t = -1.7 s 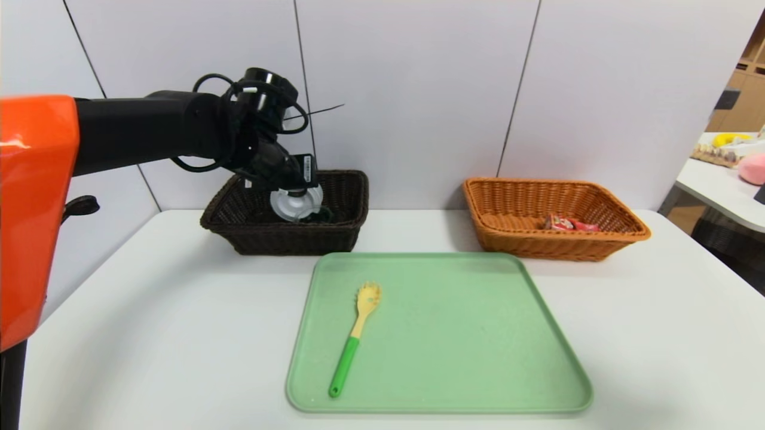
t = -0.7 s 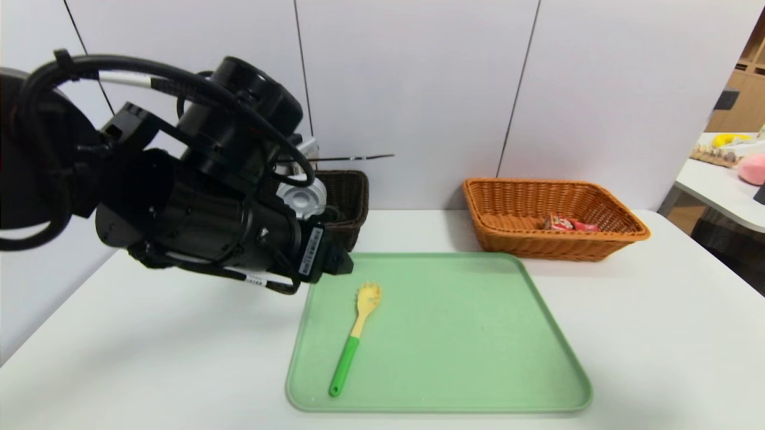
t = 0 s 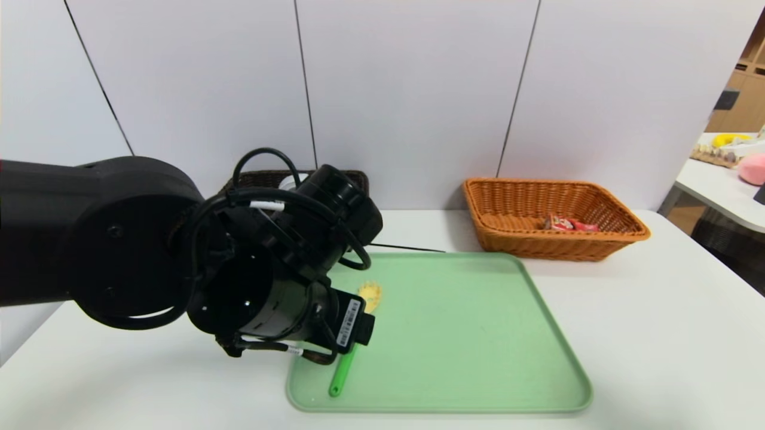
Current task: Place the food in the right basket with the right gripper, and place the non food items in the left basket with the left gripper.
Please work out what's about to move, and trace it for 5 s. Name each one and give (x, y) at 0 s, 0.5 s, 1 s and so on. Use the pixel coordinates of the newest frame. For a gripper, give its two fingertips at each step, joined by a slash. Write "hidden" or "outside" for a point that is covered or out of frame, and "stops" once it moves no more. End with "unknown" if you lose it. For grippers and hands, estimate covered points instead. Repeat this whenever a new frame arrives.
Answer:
wooden pasta spoon with green handle: (355, 336) (355, 336) (355, 336) (355, 336) (355, 336) (355, 336) (355, 336) (355, 336) (353, 334) (359, 332) (354, 288)
robot's left gripper: (299, 305)/(367, 327) (323, 315)/(389, 339) (333, 322)/(397, 344) (328, 324)/(390, 344) (322, 322)/(383, 338) (323, 327)/(384, 344) (323, 329)/(384, 346) (331, 332)/(376, 344) (347, 337)/(352, 339) (347, 335)/(352, 336) (374, 319)/(379, 320)

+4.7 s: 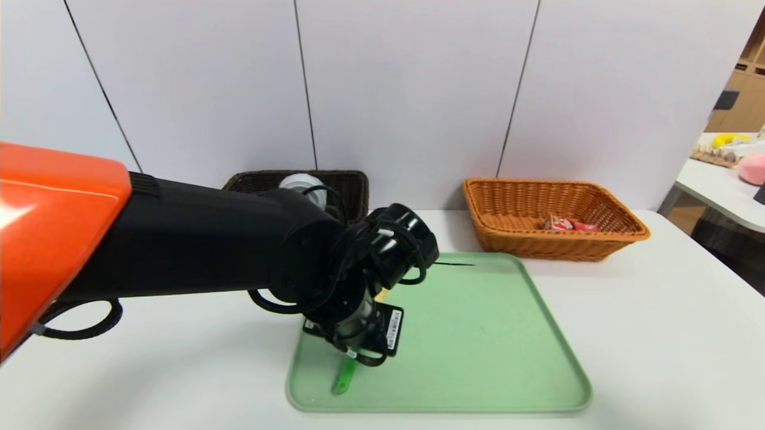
wooden pasta spoon with green handle: (365, 331) (344, 250) (323, 170) (290, 138) (280, 160) (273, 179) (270, 197) (278, 212) (287, 227) stops
robot's left gripper: (364, 328)/(369, 330) (373, 298)/(378, 299) (328, 174)/(333, 174) (291, 147)/(294, 146) (284, 163)/(287, 160) (276, 177)/(279, 174) (268, 193)/(277, 185) (259, 199)/(287, 177) (227, 129)/(278, 113) (158, 197)/(226, 211) outside/(51, 303)

